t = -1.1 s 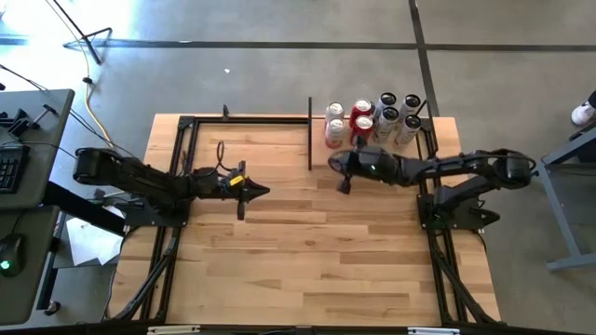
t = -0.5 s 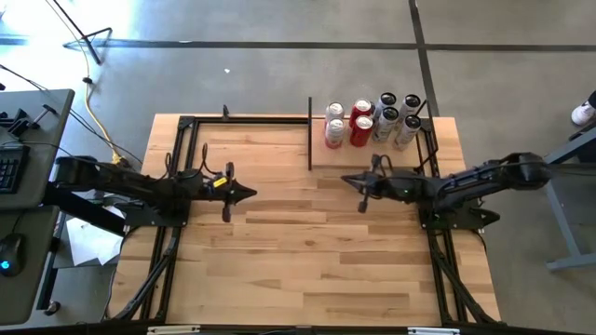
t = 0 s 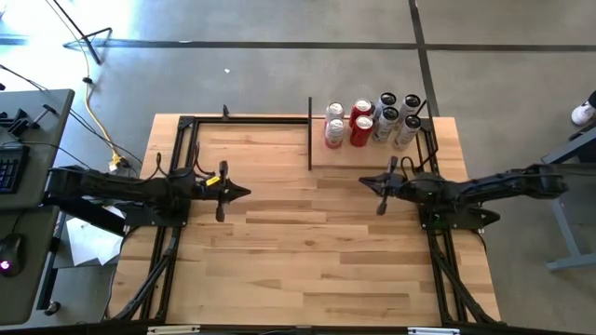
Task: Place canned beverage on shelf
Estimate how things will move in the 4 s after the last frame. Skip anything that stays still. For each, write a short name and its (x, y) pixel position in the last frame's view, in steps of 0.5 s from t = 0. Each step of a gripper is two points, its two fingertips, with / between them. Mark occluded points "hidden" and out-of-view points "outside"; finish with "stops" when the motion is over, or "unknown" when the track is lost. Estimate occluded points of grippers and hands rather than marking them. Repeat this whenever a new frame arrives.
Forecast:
robot's left gripper: (252, 192)/(252, 192) (241, 190)/(241, 190) (236, 184)/(236, 184) (236, 178)/(236, 178) stops
robot's right gripper: (358, 179)/(358, 179) (367, 174)/(367, 174) (377, 169)/(377, 169) (380, 159)/(380, 159) stops

